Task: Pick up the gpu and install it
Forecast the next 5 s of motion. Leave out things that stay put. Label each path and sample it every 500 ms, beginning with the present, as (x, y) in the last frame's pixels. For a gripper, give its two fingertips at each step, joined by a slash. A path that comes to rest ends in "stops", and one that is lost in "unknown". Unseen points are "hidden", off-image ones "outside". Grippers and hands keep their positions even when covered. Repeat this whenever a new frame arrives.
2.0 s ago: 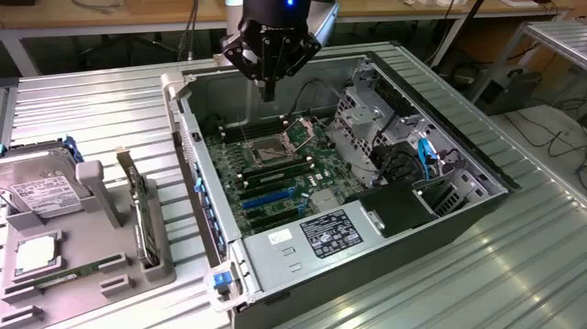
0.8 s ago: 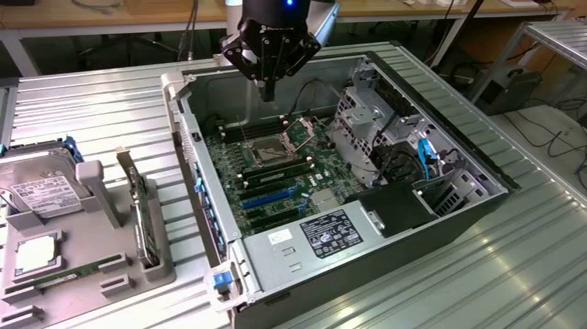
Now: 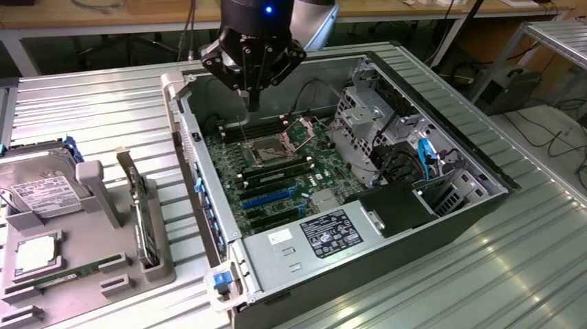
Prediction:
black two-finger gripper: (250, 111)/(256, 110) (239, 118)/(244, 117) (220, 127)/(226, 126) (202, 135)/(208, 134) (185, 142)/(191, 140) (161, 152)/(168, 151) (134, 164)/(142, 162) (121, 170)/(130, 168) (116, 172)/(126, 170) (111, 174)/(121, 172) (106, 177)/(117, 174)

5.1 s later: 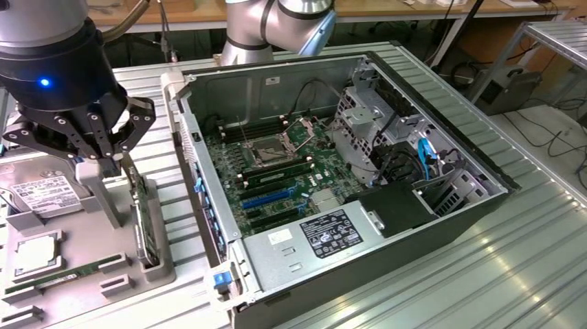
black two-finger gripper: (105, 177)/(116, 175) (103, 181)/(122, 177) (101, 185)/(129, 180) (99, 188)/(135, 182) (102, 193)/(137, 187) (105, 199)/(139, 192) (108, 204)/(141, 197) (111, 209)/(143, 203) (114, 214)/(145, 207) (116, 218)/(146, 211) (119, 223)/(148, 215)

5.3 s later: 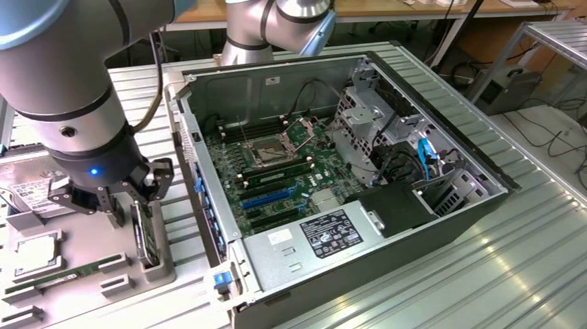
black two-finger gripper: (120, 226)/(149, 218) (121, 227)/(150, 218) (122, 227)/(150, 218) (128, 226)/(148, 220) (132, 226)/(147, 221) (132, 225)/(147, 221) (133, 225)/(147, 221) (135, 225)/(148, 220) (135, 223)/(149, 218) (134, 220)/(149, 215) (131, 214)/(147, 209)

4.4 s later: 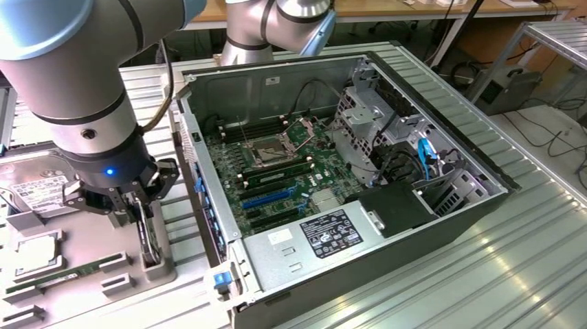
graphics card: (144, 216) (142, 212) (140, 207) (137, 203) (135, 199) (143, 185) (153, 168) (163, 151) (178, 136) (203, 133) (226, 132)
black two-finger gripper: (135, 221)/(150, 217) (132, 215)/(147, 210) (129, 209)/(145, 204) (126, 203)/(143, 198) (123, 197)/(141, 191) (131, 182)/(149, 177) (141, 165)/(159, 160) (151, 148)/(170, 143) (165, 132)/(184, 127) (190, 125)/(209, 121) (215, 122)/(233, 117)

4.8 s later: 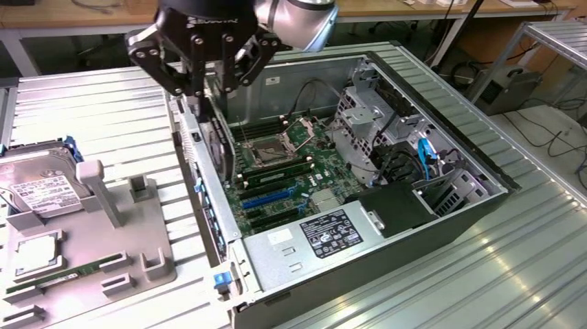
graphics card: (216, 133) (241, 131) (260, 130) (274, 129) (291, 129) (302, 129) (310, 130) stops
black two-finger gripper: (205, 122)/(223, 118) (230, 121)/(247, 116) (250, 121)/(266, 115) (264, 121)/(279, 115) (280, 122)/(295, 115) (292, 122)/(305, 116) (301, 123)/(314, 116) stops

